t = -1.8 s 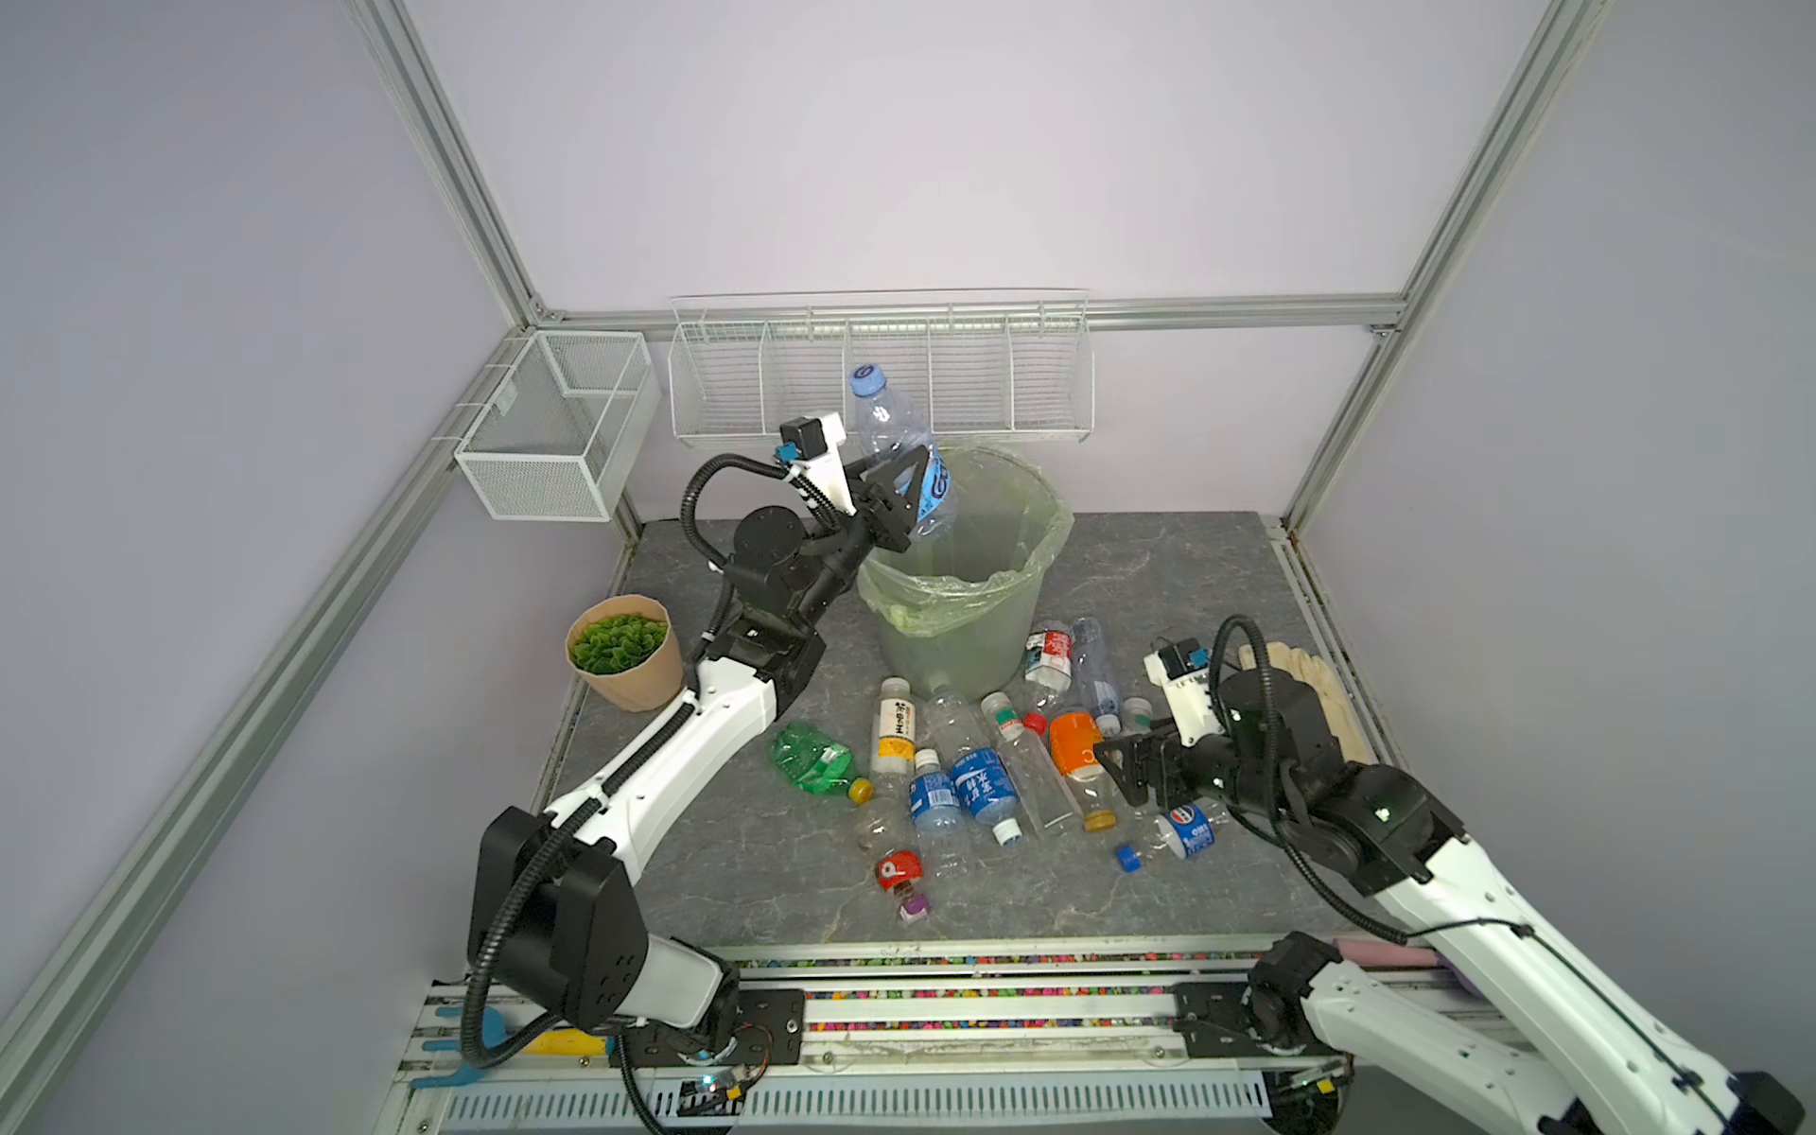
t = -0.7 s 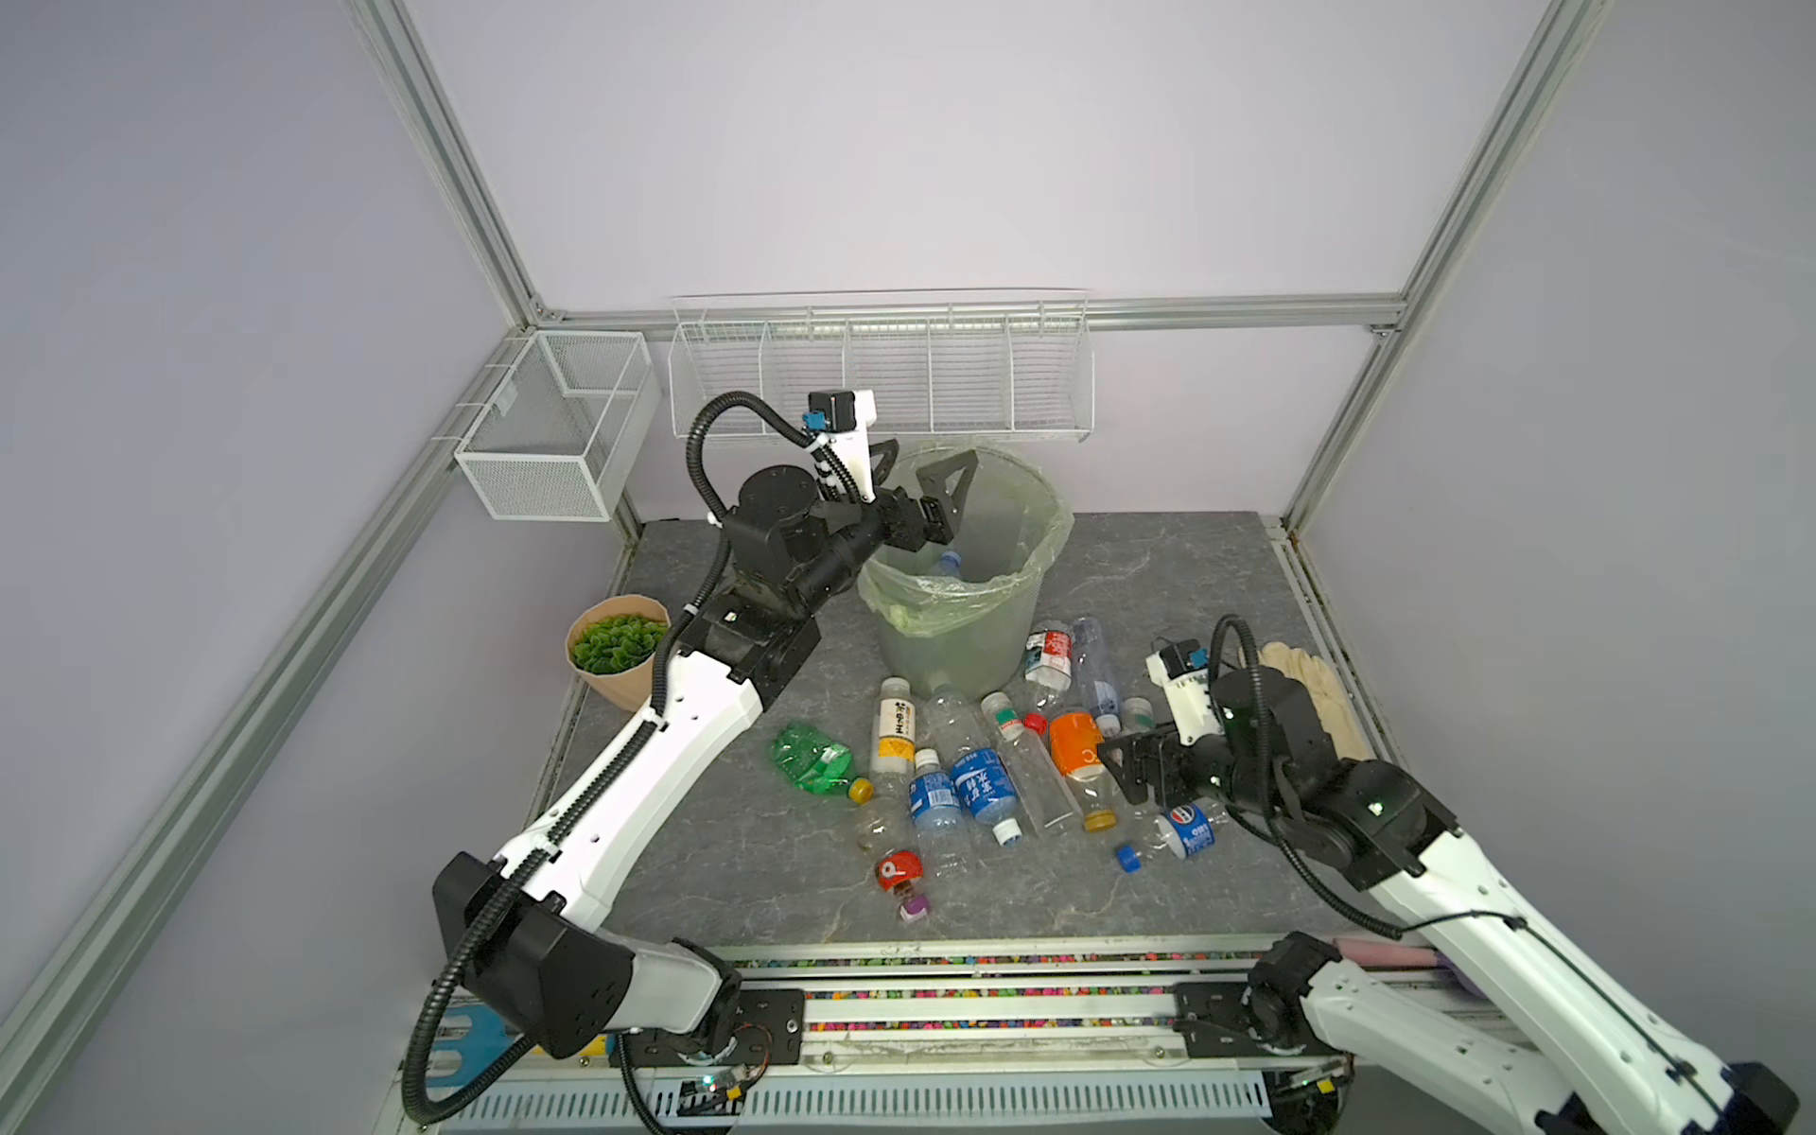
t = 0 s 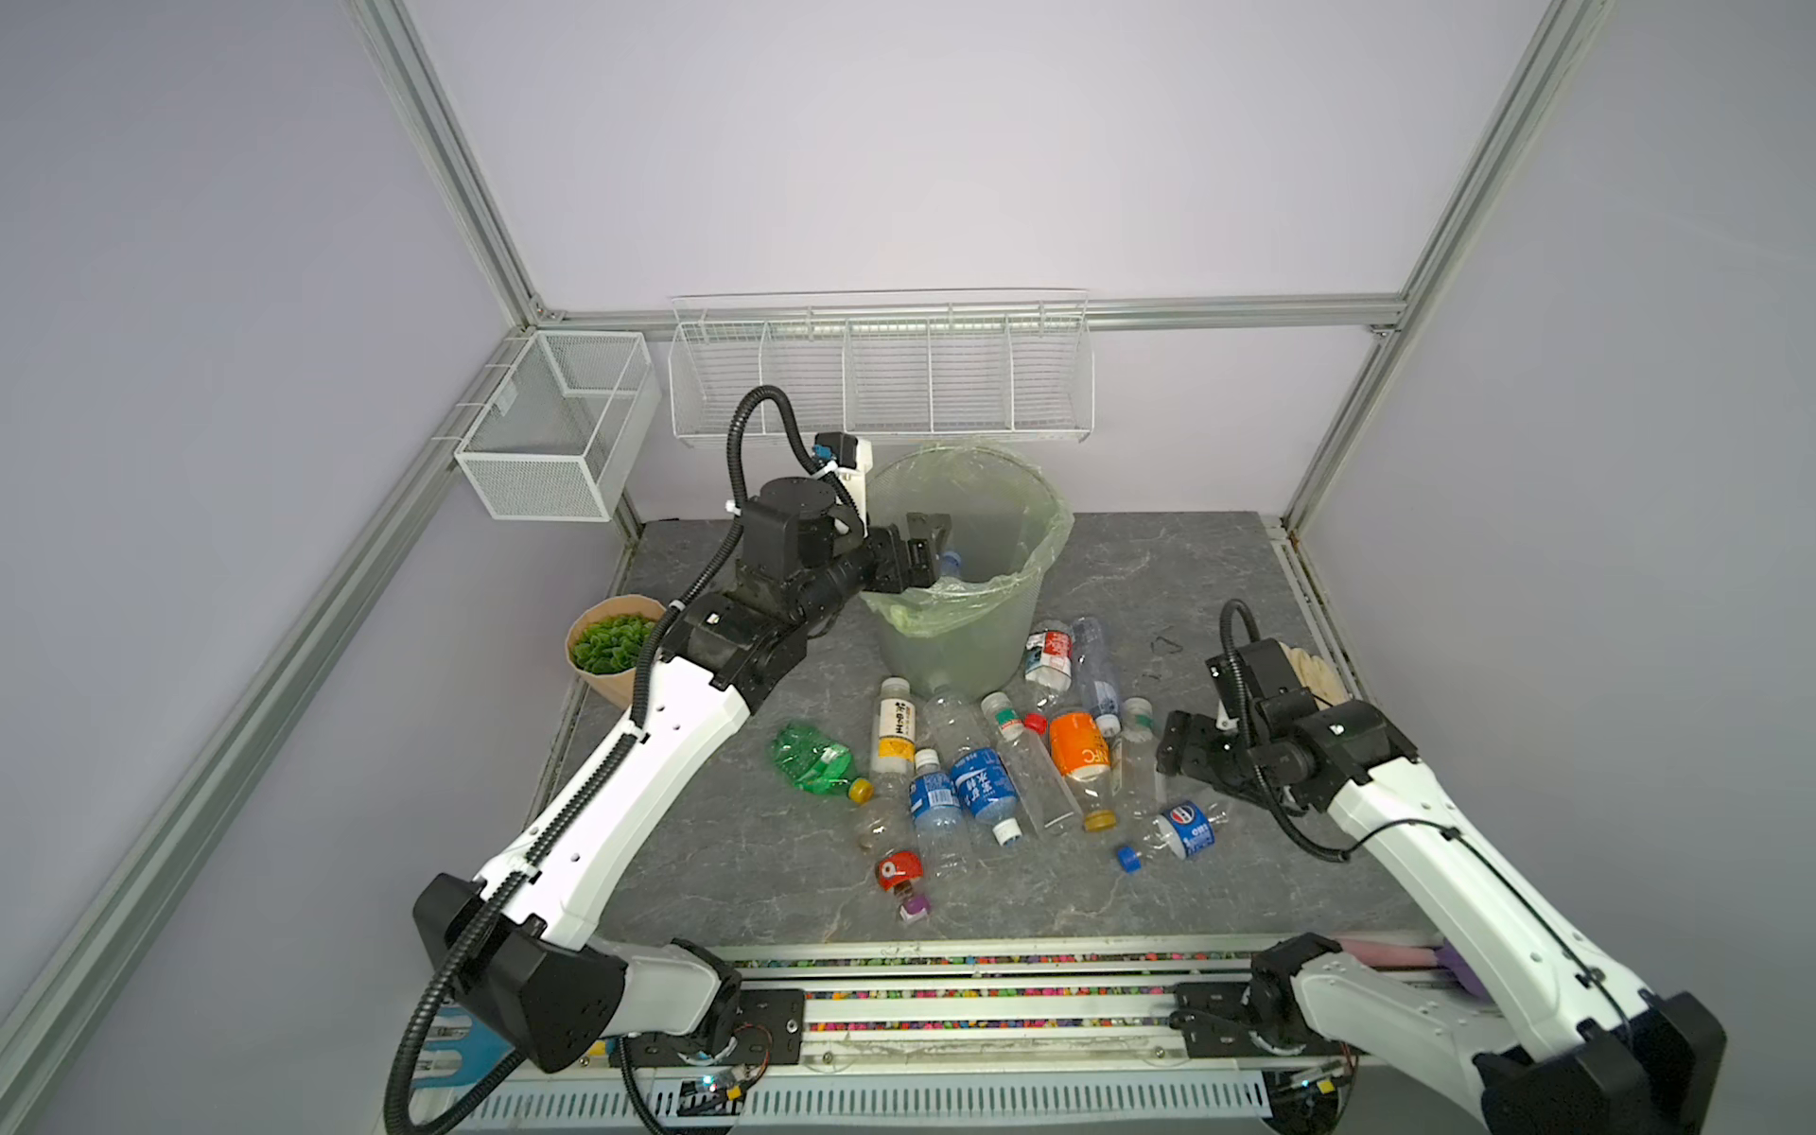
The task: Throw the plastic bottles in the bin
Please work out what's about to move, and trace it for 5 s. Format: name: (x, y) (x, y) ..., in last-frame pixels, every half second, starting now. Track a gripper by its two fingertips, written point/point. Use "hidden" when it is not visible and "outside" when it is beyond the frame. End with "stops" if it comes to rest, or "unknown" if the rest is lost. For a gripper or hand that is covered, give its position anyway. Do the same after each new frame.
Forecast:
small Pepsi bottle with blue cap: (1172, 834) (1172, 834) (1172, 834) (1172, 835) (1176, 839) (1183, 843) (1183, 843) (1193, 803) (1195, 746) (1185, 688) (1131, 616)
robot's left gripper: (871, 519)/(948, 522) (791, 585)/(870, 577) (756, 645)/(829, 625) (756, 661)/(824, 635) (755, 667)/(822, 641) (754, 668)/(821, 642) (753, 672)/(820, 646) (754, 675)/(821, 649) (756, 674)/(822, 647) (759, 674)/(824, 646) (768, 687)/(830, 661)
robot's right gripper: (1160, 752)/(1229, 776) (1174, 795)/(1234, 841) (1170, 802)/(1224, 856) (1165, 794)/(1220, 853) (1172, 810)/(1215, 858) (1179, 817)/(1209, 849) (1180, 818)/(1208, 846) (1188, 774)/(1215, 797) (1208, 710)/(1237, 724) (1171, 671)/(1201, 676) (1122, 615)/(1153, 613)

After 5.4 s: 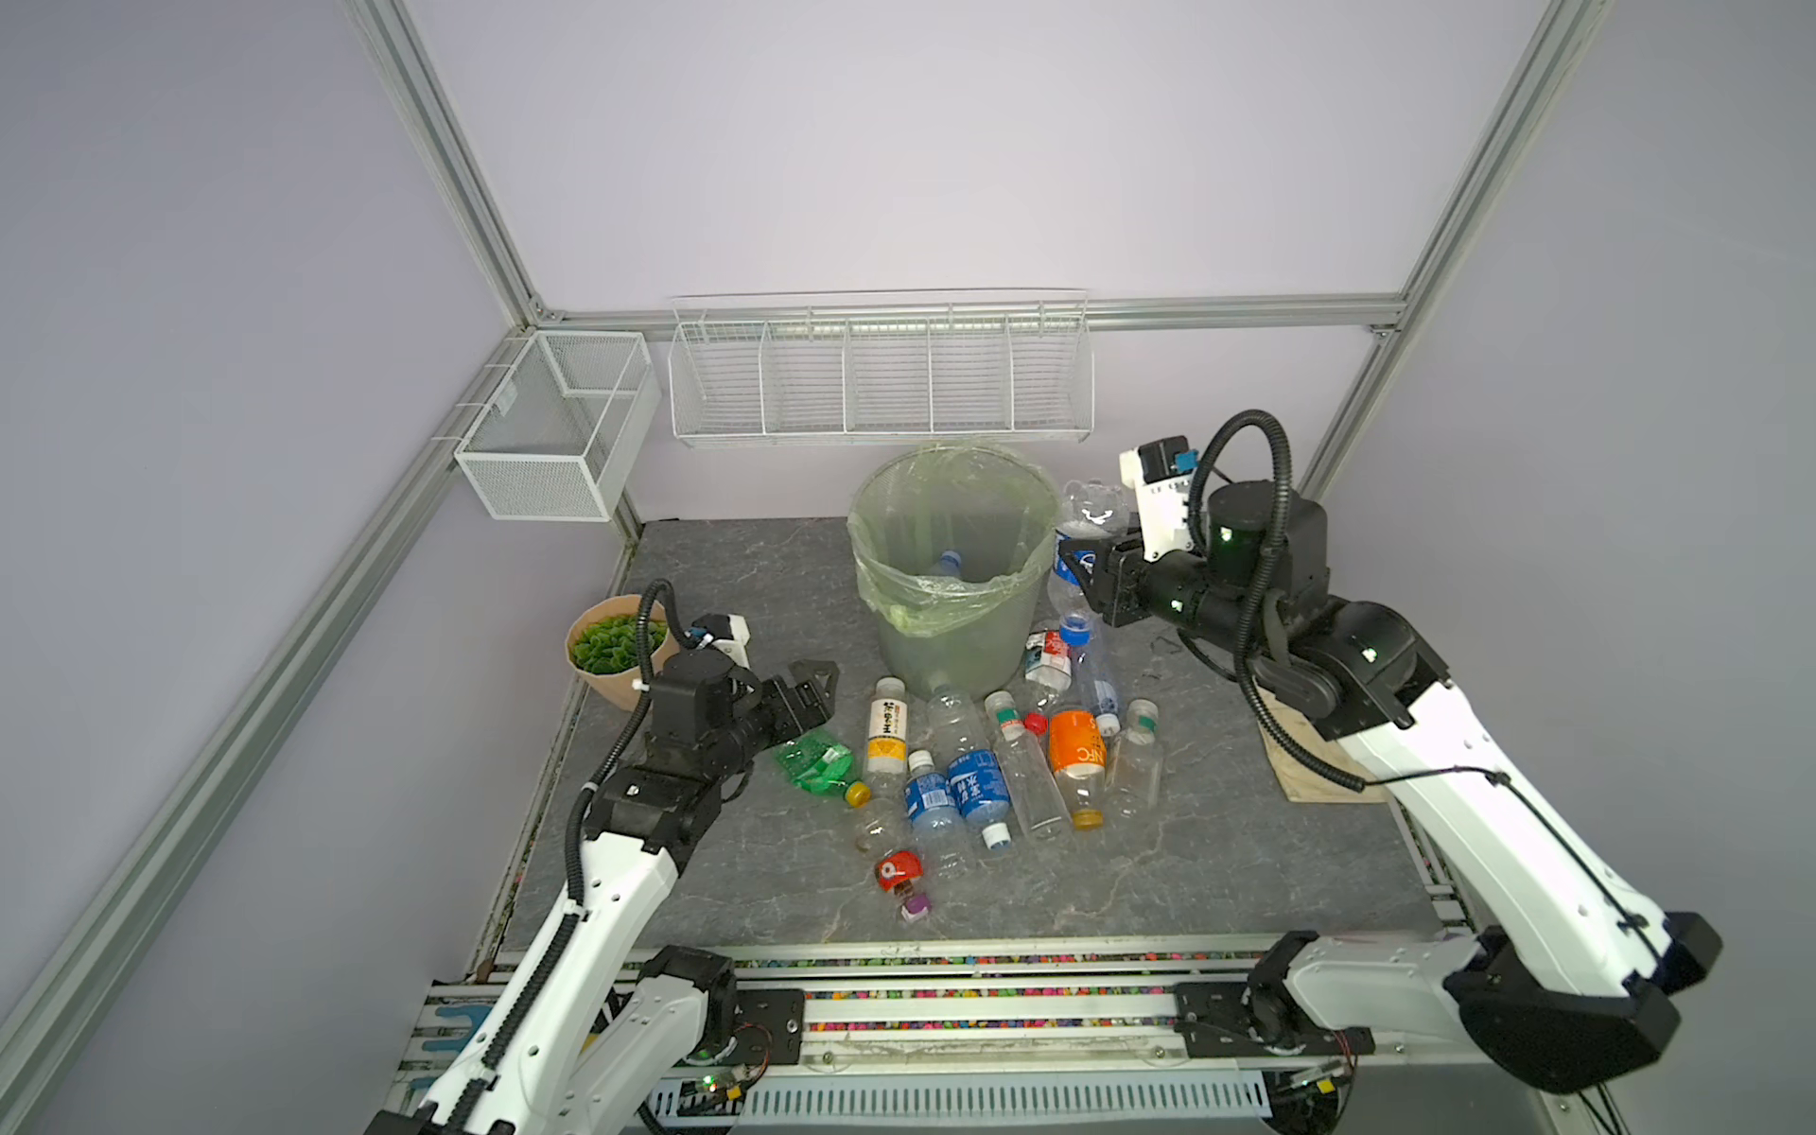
small Pepsi bottle with blue cap: (1084, 556) (1049, 515) (1020, 502) (992, 527) (942, 579) stops
robot's left gripper: (773, 695)/(834, 669) (778, 698)/(838, 675) (784, 699)/(842, 678) (786, 700)/(843, 680) (787, 704)/(844, 682) (804, 723)/(863, 701) (820, 736)/(878, 714) (842, 734)/(898, 718) (859, 715)/(913, 706) (860, 728)/(907, 722) (867, 729)/(903, 723)
robot's right gripper: (1062, 546)/(1092, 538) (1020, 508)/(1050, 497) (992, 454)/(1022, 443) (968, 492)/(1027, 478) (1010, 498)/(1074, 481) (1053, 523)/(1118, 511) (1079, 593)/(1141, 586) (1103, 656)/(1165, 654) (1117, 683)/(1180, 683) stops

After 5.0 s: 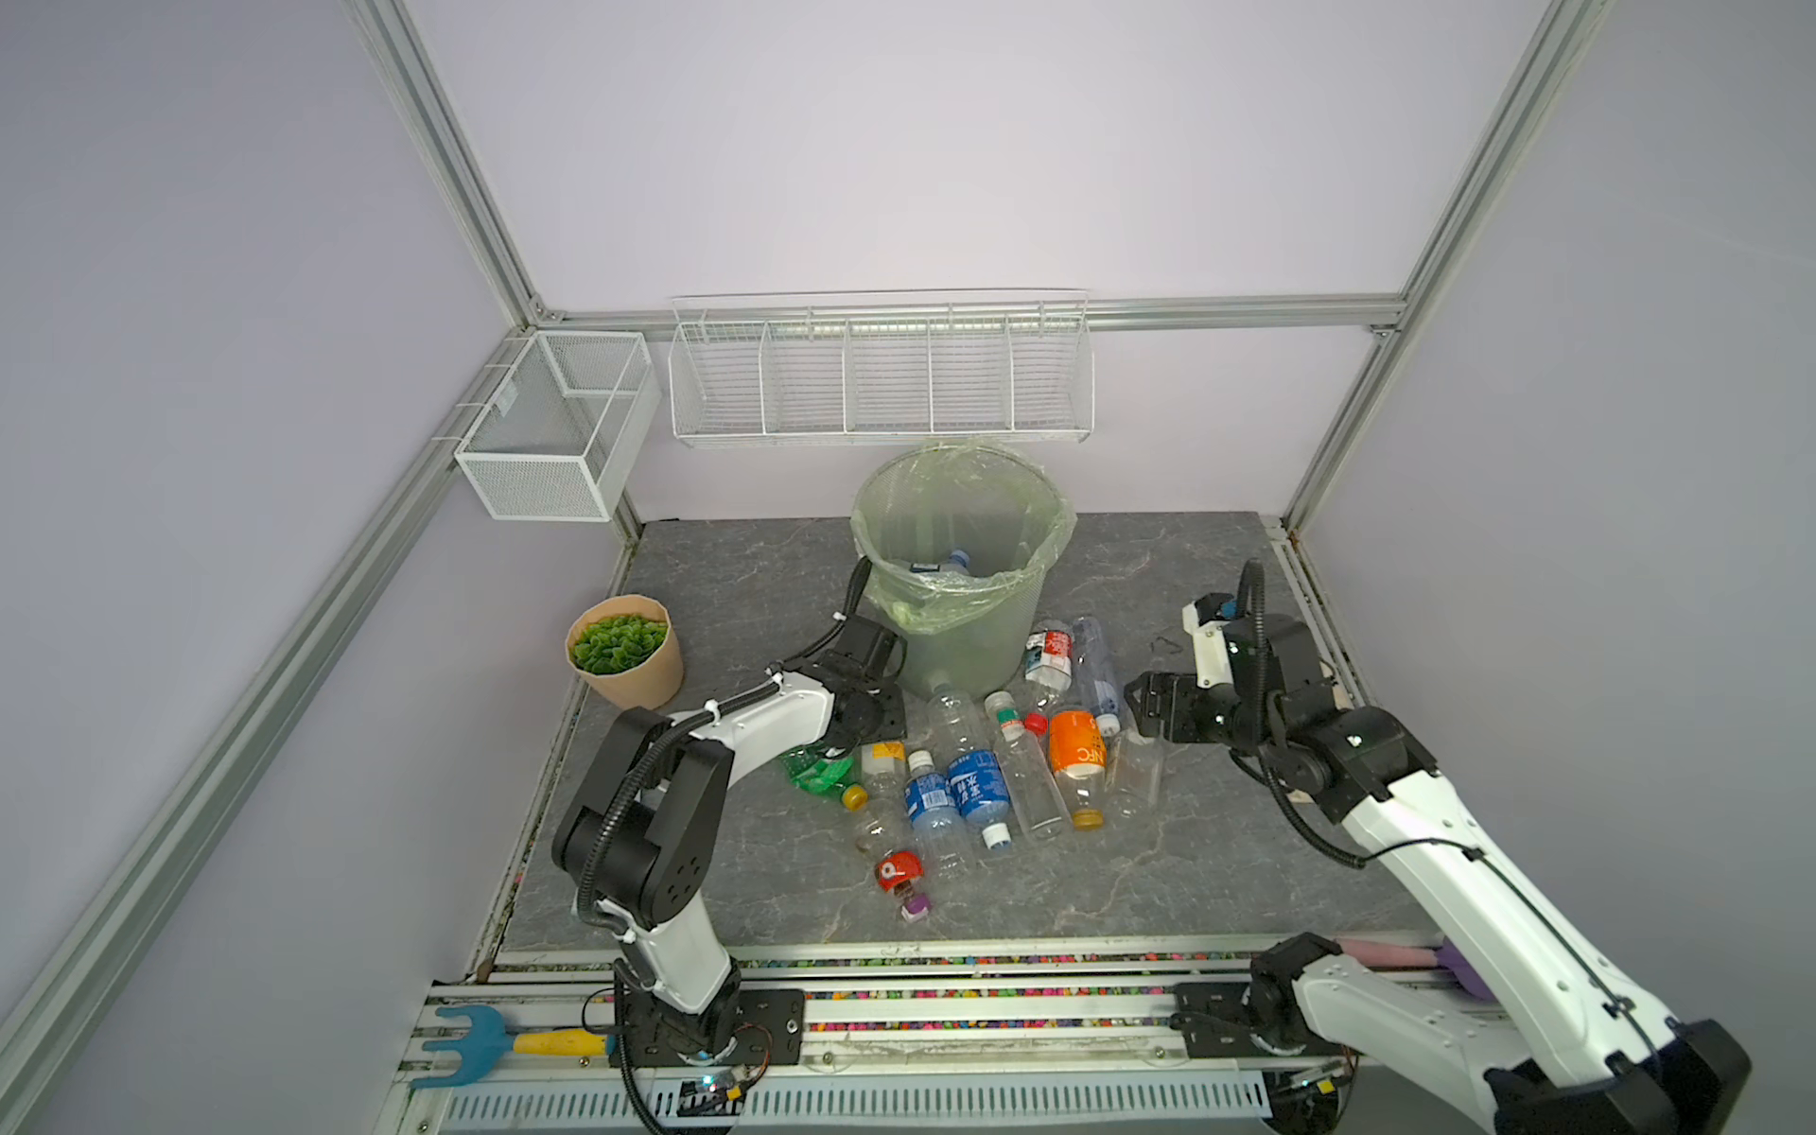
bottle with white and yellow label: (882, 735) (877, 732) (866, 704) (842, 656) (828, 595) (845, 530) (870, 480) (897, 452) (924, 434) (951, 428) (974, 449)
robot's left gripper: (867, 729)/(903, 723) (861, 721)/(897, 715) (849, 684)/(885, 676) (820, 645)/(857, 636) (806, 584)/(844, 579) (820, 508)/(857, 505) (851, 460)/(888, 458) (876, 440)/(911, 439) (907, 419)/(943, 419) (934, 409)/(972, 412) (963, 416)/(1000, 419)

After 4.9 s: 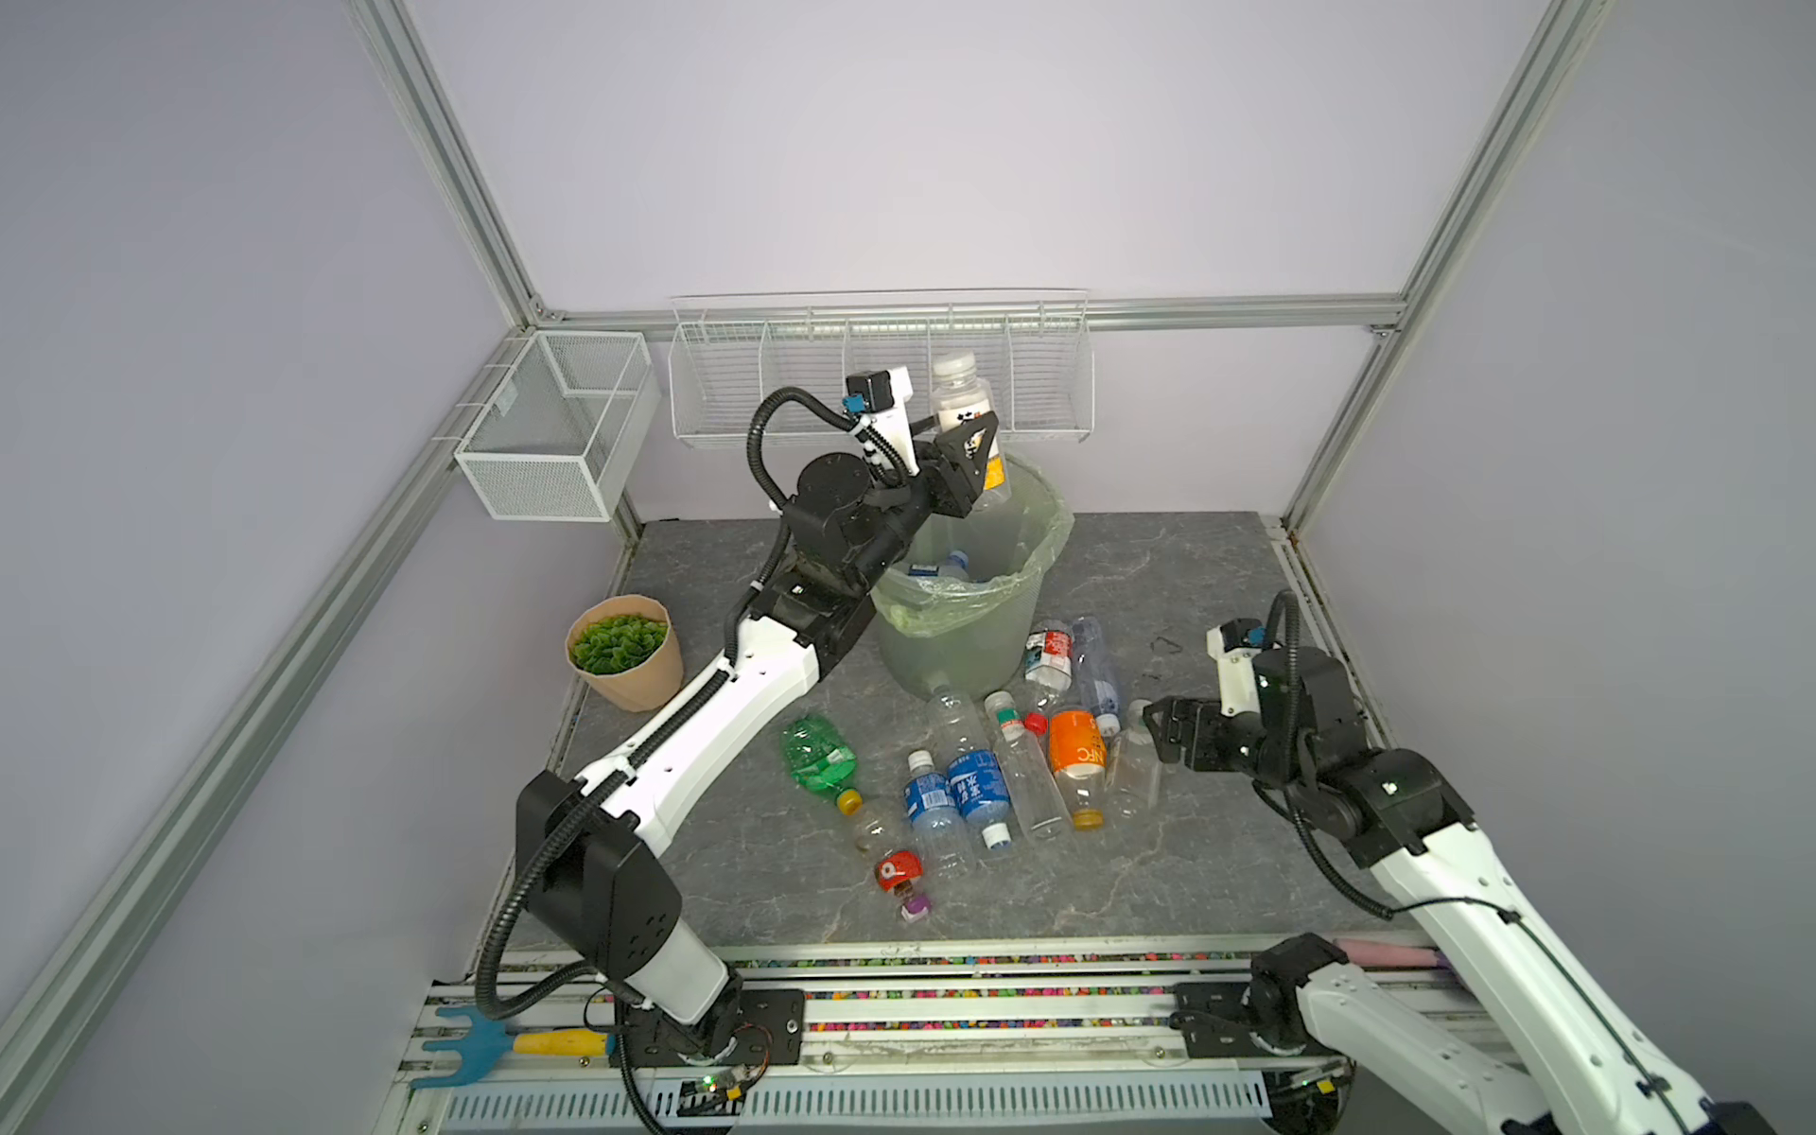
bottle with white and yellow label: (970, 426) (990, 539) (979, 570) stops
clear bottle with green neck band: (1138, 758) (1138, 758) (1138, 758) (1138, 758) (1138, 758) (1138, 758) (1138, 758) (1138, 758) (1138, 758) (1143, 736) (1149, 714)
robot's left gripper: (957, 416)/(995, 419) (964, 465)/(1035, 471) (909, 433)/(992, 446) (882, 488)/(964, 500) (845, 540)/(928, 550) (825, 588)/(906, 592) (809, 623)/(889, 624) (795, 634)/(874, 633) (785, 640)/(864, 636) stops
robot's right gripper: (1145, 712)/(1210, 714) (1145, 713)/(1209, 714) (1140, 714)/(1204, 716) (1139, 715)/(1202, 716) (1128, 721)/(1189, 722) (1121, 736)/(1184, 743) (1115, 751)/(1179, 760) (1112, 747)/(1176, 763) (1114, 758)/(1165, 773) (1122, 758)/(1161, 770) (1125, 735)/(1163, 746)

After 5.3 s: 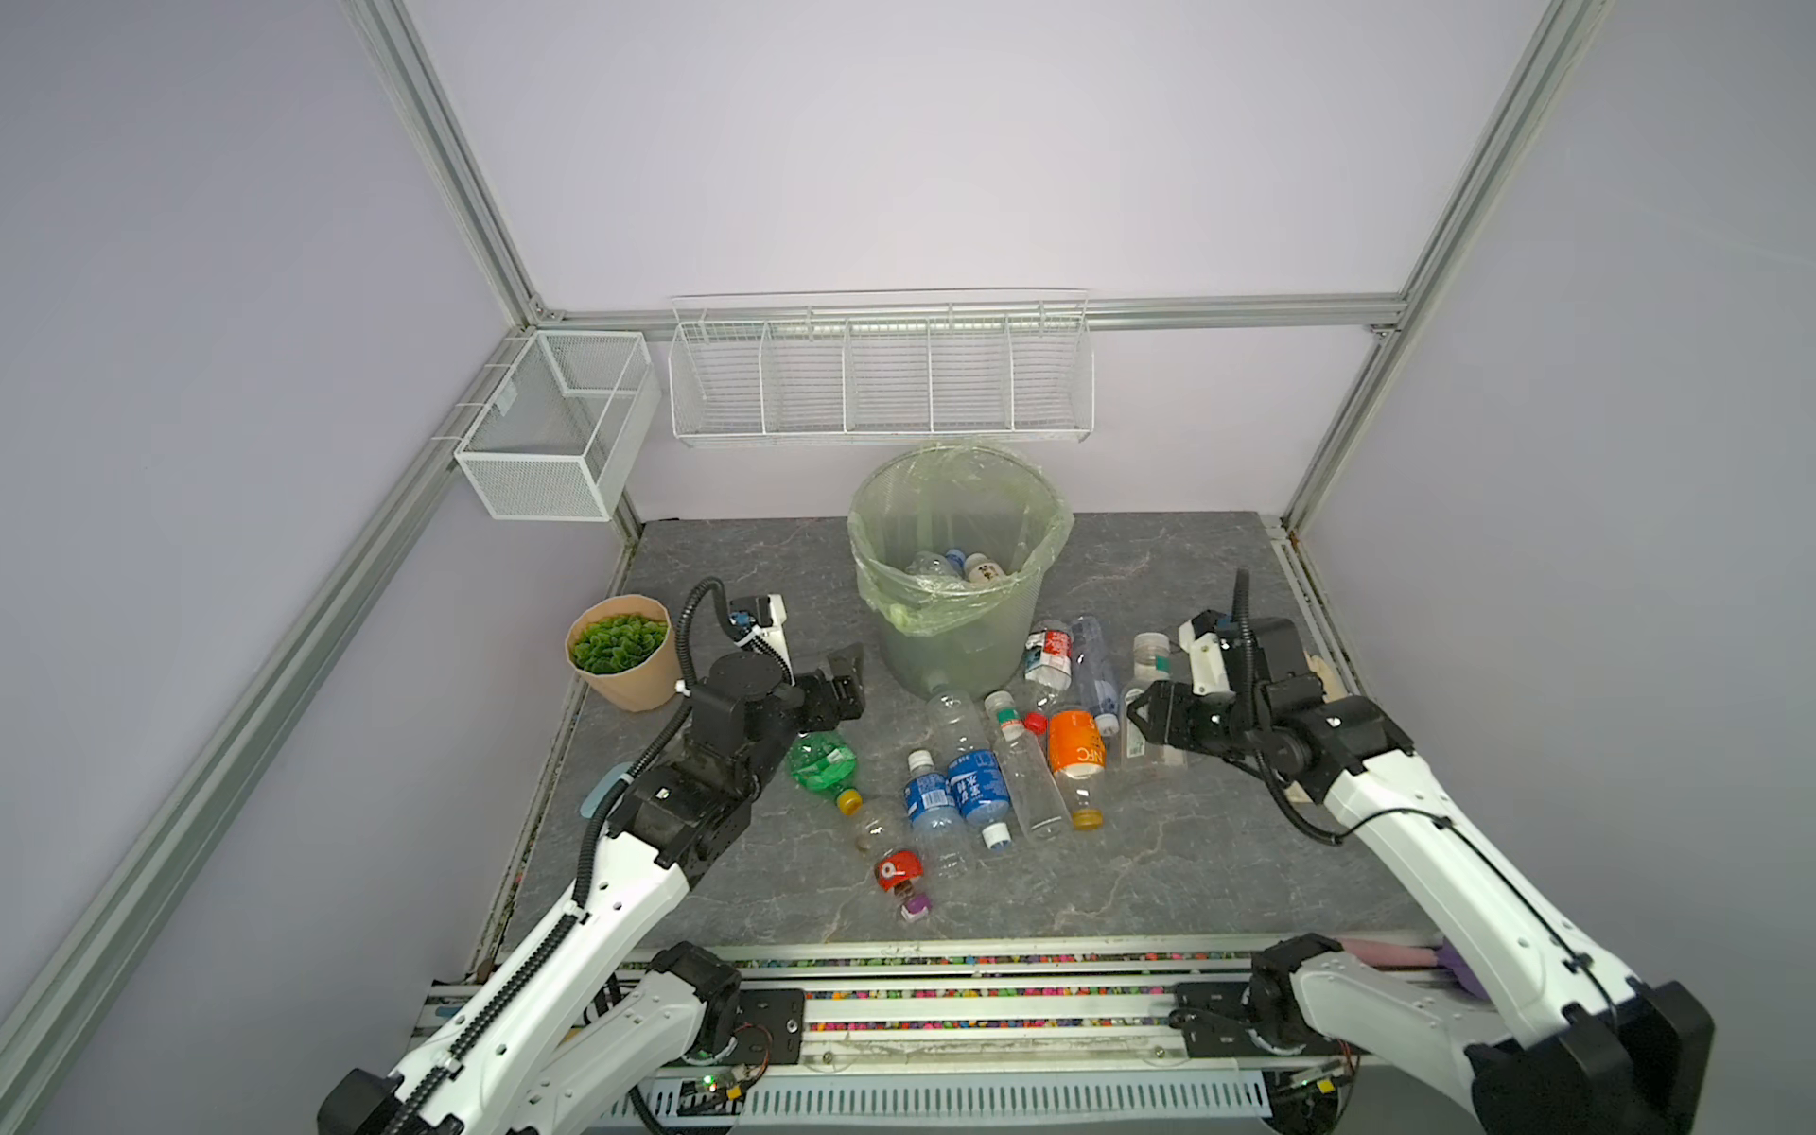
clear bottle with green neck band: (1152, 701) (1163, 662) (1149, 607) (1108, 562) (1075, 537) (1050, 502) (1024, 423) (985, 512) (965, 559) stops
robot's left gripper: (781, 658)/(858, 650) (785, 661)/(859, 651) (787, 685)/(860, 673) (788, 695)/(860, 682) (788, 701)/(860, 689) (785, 700)/(857, 687) (781, 703)/(854, 689) (776, 707)/(849, 693) (773, 714)/(845, 696) (765, 733)/(832, 703) (774, 758)/(836, 723)
robot's right gripper: (1130, 711)/(1167, 719) (1151, 670)/(1188, 673) (1131, 618)/(1167, 619) (1089, 576)/(1123, 574) (1055, 552)/(1088, 549) (1030, 517)/(1063, 514) (1004, 441)/(1039, 438) (986, 510)/(1045, 500) (1028, 510)/(1092, 498) (1060, 543)/(1128, 530) (1076, 577)/(1142, 567)

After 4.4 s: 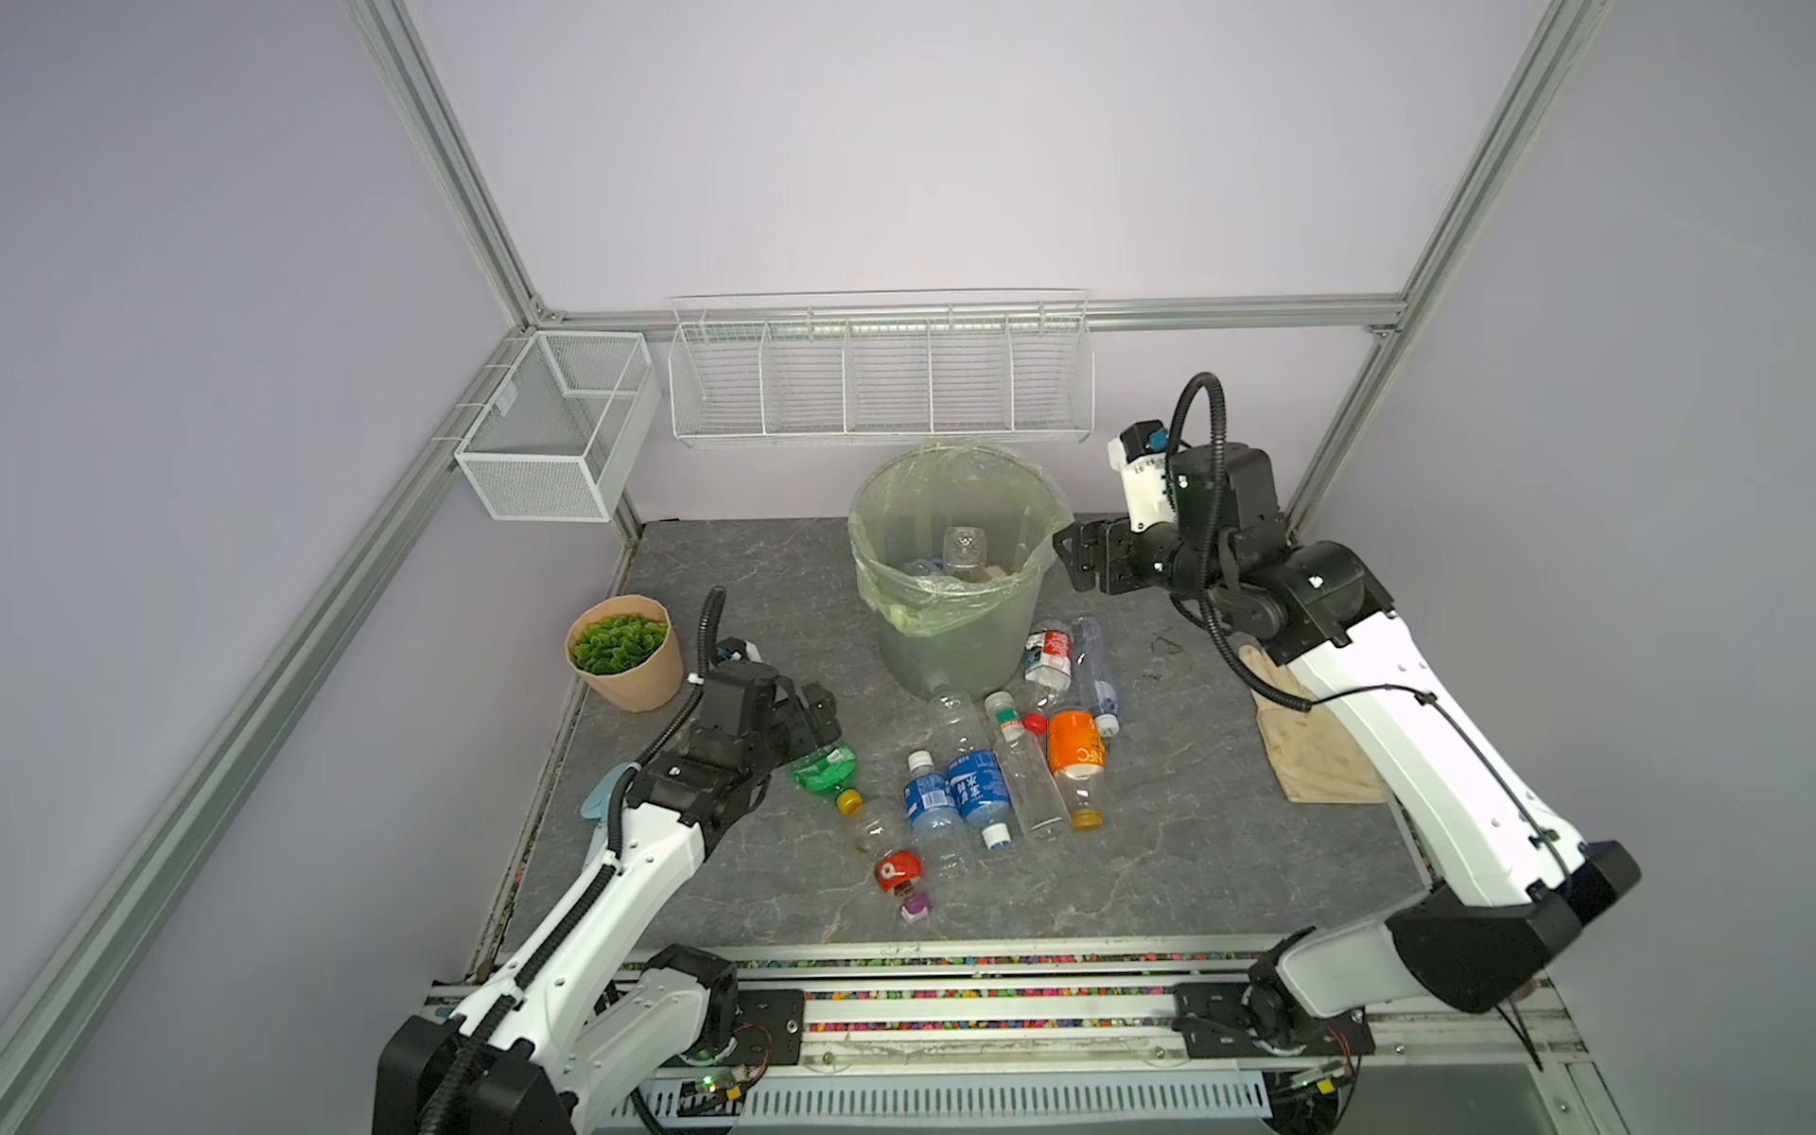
green bottle with yellow cap: (823, 758) (823, 758) (823, 758) (823, 758) (834, 746) (827, 726) (814, 704) (795, 669) (777, 609) (777, 531) (819, 482)
robot's left gripper: (763, 729)/(830, 700) (773, 753)/(836, 719) (773, 779)/(831, 738) (799, 765)/(846, 730) (822, 753)/(840, 739) (808, 747)/(820, 737) (795, 709)/(806, 703) (781, 676)/(790, 671) (769, 623)/(777, 619) (749, 534)/(759, 531) (802, 485)/(813, 483)
robot's right gripper: (1056, 539)/(1123, 526) (1071, 571)/(1137, 560) (1086, 588)/(1151, 580) (1085, 592)/(1150, 584) (1088, 593)/(1153, 587) (1095, 606)/(1160, 600) (1107, 623)/(1173, 617) (1115, 638)/(1180, 634) (1115, 663)/(1179, 661) (1116, 670)/(1180, 669) (1118, 684)/(1181, 684)

